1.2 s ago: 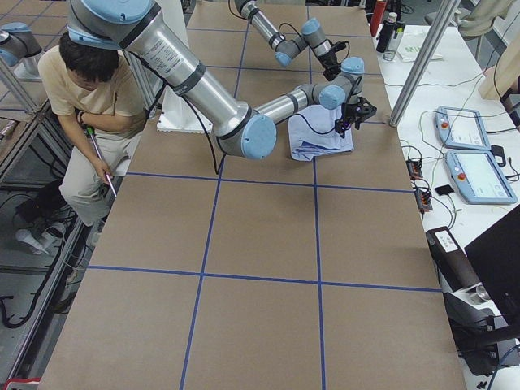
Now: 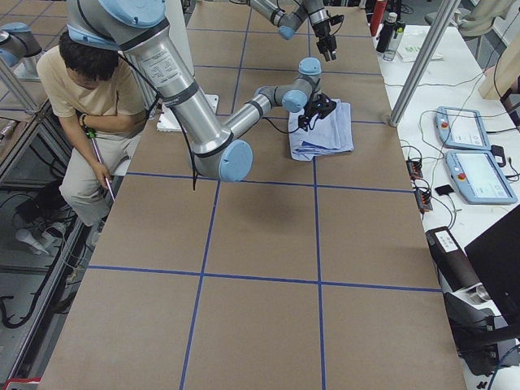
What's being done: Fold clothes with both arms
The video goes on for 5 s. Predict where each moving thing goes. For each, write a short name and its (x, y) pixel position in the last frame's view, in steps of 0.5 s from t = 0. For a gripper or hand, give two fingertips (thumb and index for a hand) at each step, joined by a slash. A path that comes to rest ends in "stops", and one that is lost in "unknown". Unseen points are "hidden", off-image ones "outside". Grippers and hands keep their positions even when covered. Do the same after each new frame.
hand on the left: (110, 180)/(108, 188) (112, 178)/(110, 186) (114, 175)/(111, 183) (116, 174)/(114, 182) (120, 174)/(117, 181) stops
robot's left gripper: (328, 62)/(334, 60) (319, 47)/(320, 47) (308, 30)/(305, 33) (301, 19)/(296, 23) (296, 13)/(291, 18) outside/(288, 5) outside/(287, 1) stops
robot's right gripper: (320, 119)/(306, 131) (310, 130)/(298, 144) (301, 153)/(293, 169) (294, 187)/(292, 207) (281, 214)/(284, 237) (278, 222)/(282, 246) (275, 230)/(279, 255) stops

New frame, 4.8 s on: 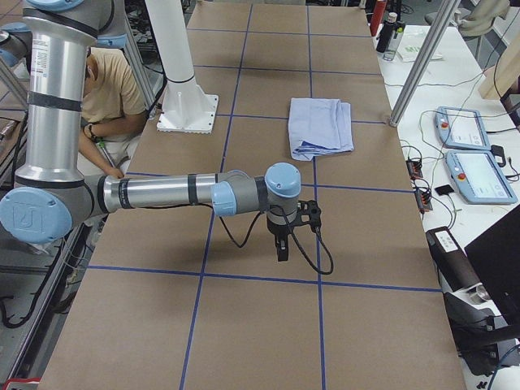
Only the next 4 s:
green-handled reacher tool: (112, 163) (112, 163) (112, 163) (108, 167) (101, 174) (94, 179) (61, 194) (103, 163) (158, 128)
hand on the left: (123, 175)/(120, 181) (123, 175)/(120, 181) (123, 175)/(120, 181) (115, 175)/(112, 182) (102, 170)/(99, 176) (92, 154)/(88, 162) (82, 139)/(78, 146) (84, 130)/(80, 138) (89, 126)/(86, 134)
hand on the right: outside outside outside outside (82, 137)/(83, 148) (86, 145)/(88, 156) (78, 136)/(80, 147) (95, 124)/(94, 133) (115, 116)/(111, 124)

